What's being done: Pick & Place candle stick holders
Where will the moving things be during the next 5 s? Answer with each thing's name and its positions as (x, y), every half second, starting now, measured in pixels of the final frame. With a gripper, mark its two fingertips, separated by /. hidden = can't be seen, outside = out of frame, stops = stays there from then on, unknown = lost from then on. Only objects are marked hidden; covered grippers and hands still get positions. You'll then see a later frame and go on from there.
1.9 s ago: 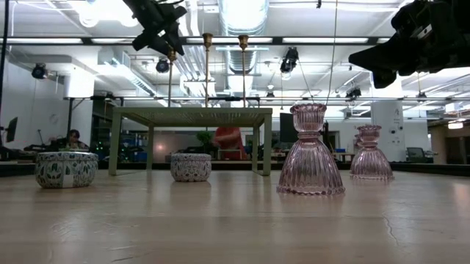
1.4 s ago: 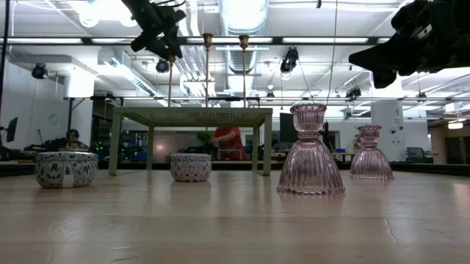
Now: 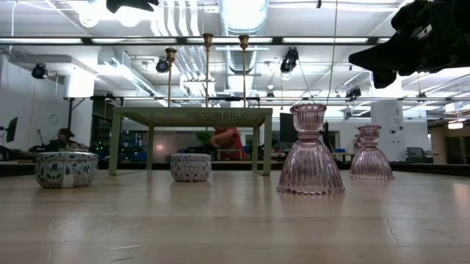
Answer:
robot's left gripper: (152, 11)/(154, 5) outside (125, 4)/(125, 4) (118, 29)/(118, 29) (99, 35)/(99, 35) (112, 73)/(112, 72) stops
robot's right gripper: (348, 59)/(348, 59) (348, 59)/(348, 59) (348, 59)/(348, 59) (348, 59)/(348, 59) (348, 59)/(348, 60) (348, 60)/(348, 60) (348, 60)/(348, 60) (348, 47)/(348, 47) (346, 29)/(346, 29) (334, 39)/(334, 43) (360, 57)/(360, 64)

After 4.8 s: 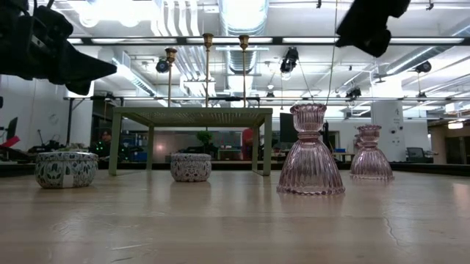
pink glass candle holder: (371, 153) (371, 153) (371, 153) (371, 153) (371, 153) (372, 153) (376, 152) (363, 137) (307, 82) (261, 74) (250, 90)
robot's right gripper: (336, 37)/(336, 47) (379, 81)/(376, 84) (372, 113)/(370, 112) (371, 120)/(368, 118) (370, 127)/(367, 124) (371, 133)/(368, 131) (374, 139)/(372, 138) (364, 126)/(364, 126) (304, 57)/(304, 58) (260, 59)/(260, 59) (248, 80)/(248, 80)

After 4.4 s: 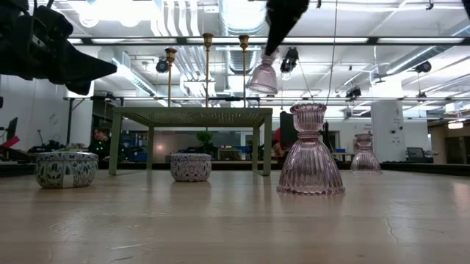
pink glass candle holder: (264, 71) (253, 87) (245, 93) stops
robot's right gripper: (266, 56)/(266, 56) (249, 78)/(249, 78) (246, 82)/(246, 82) (244, 83)/(244, 82) (243, 82)/(243, 81) (243, 80)/(242, 79) (243, 73)/(243, 71) (243, 30)/(243, 32) (261, 12)/(257, 18) (295, 57)/(288, 63) (320, 100)/(309, 104)

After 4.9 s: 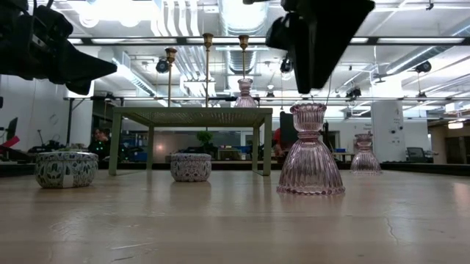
pink glass candle holder: (310, 150) (315, 150) (311, 145) (252, 102) (188, 45) (201, 72) (207, 87) (209, 88) (211, 90) (215, 92) (218, 93)
robot's right gripper: (314, 91)/(303, 96) (323, 117)/(314, 119) (312, 117)/(311, 117) (259, 70)/(258, 70) (202, 26)/(202, 26) (211, 60)/(211, 59) (213, 74)/(213, 74) (216, 76)/(216, 75) (217, 78)/(217, 77) (217, 78)/(217, 77) (213, 76)/(214, 75)

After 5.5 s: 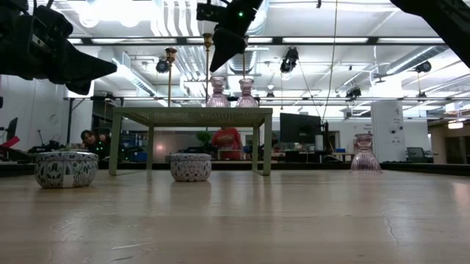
pink glass candle holder: (218, 93) (216, 93) (214, 93) (211, 93) (207, 94) stops
robot's right gripper: (210, 70)/(211, 69) (220, 72)/(220, 72) (226, 77)/(226, 77) (219, 86)/(219, 86) (214, 82)/(214, 82) (219, 79)/(219, 79) (244, 67)/(244, 67) (287, 54)/(287, 54) (338, 78)/(338, 78) (347, 104)/(347, 104) (343, 117)/(350, 115)

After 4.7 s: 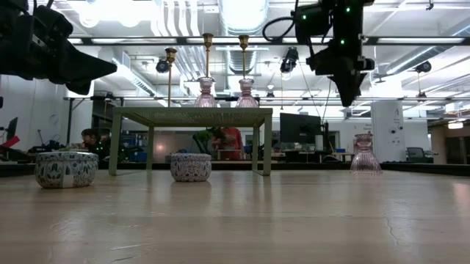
pink glass candle holder: (365, 154) (365, 154) (365, 154) (366, 154) (364, 154) (362, 153) (346, 150) (309, 141) (271, 132) (237, 132) (210, 145)
robot's right gripper: (345, 109)/(346, 108) (344, 123)/(352, 120) (348, 130)/(357, 126) (360, 142)/(366, 138) (366, 149)/(370, 146) (358, 145)/(359, 144) (359, 142)/(360, 141) (332, 115)/(332, 115) (288, 106)/(288, 107) (246, 106)/(246, 107) (216, 121)/(216, 121)

